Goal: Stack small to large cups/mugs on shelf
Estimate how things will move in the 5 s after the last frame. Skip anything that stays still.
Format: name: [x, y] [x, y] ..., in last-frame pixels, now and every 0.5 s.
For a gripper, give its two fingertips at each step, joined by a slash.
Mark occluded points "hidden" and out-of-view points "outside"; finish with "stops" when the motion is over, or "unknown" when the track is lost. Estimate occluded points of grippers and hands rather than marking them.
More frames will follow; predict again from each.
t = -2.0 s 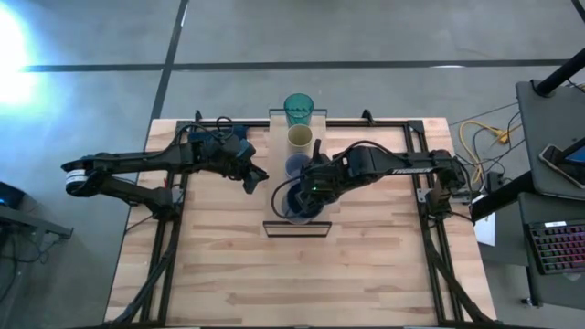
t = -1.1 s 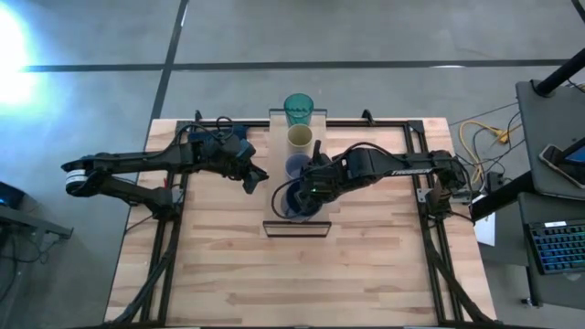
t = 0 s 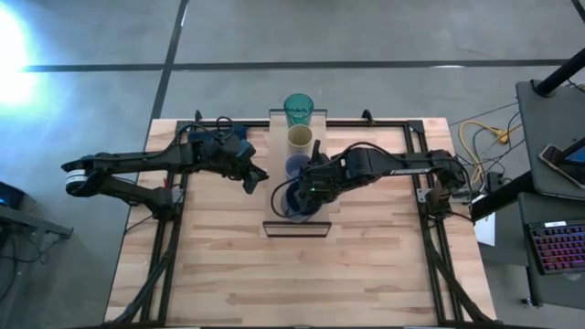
robot's right gripper: [315, 192]/[316, 191] [315, 191]/[316, 190] [315, 193]/[317, 192] [315, 192]/[317, 191] [315, 189]/[316, 189] [314, 190]/[316, 189] [314, 191]/[316, 190] [312, 192]/[315, 191] [310, 192]/[312, 191] [309, 193]/[315, 190] [323, 177]/[331, 173]

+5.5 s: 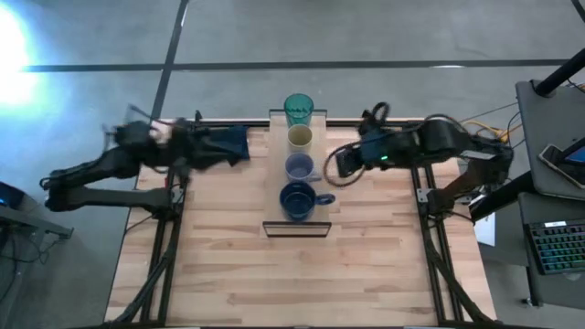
robot's left gripper: [233, 152]/[231, 155] [189, 157]/[186, 161] [201, 162]/[199, 165] [222, 169]/[222, 172] [231, 181]/[231, 184] [234, 190]/[233, 192] stops
robot's right gripper: [335, 157]/[341, 155] [337, 150]/[341, 144] [350, 158]/[351, 152] [365, 158]/[367, 153] [370, 169]/[371, 164] [370, 176]/[371, 171] [371, 167]/[373, 164] stops

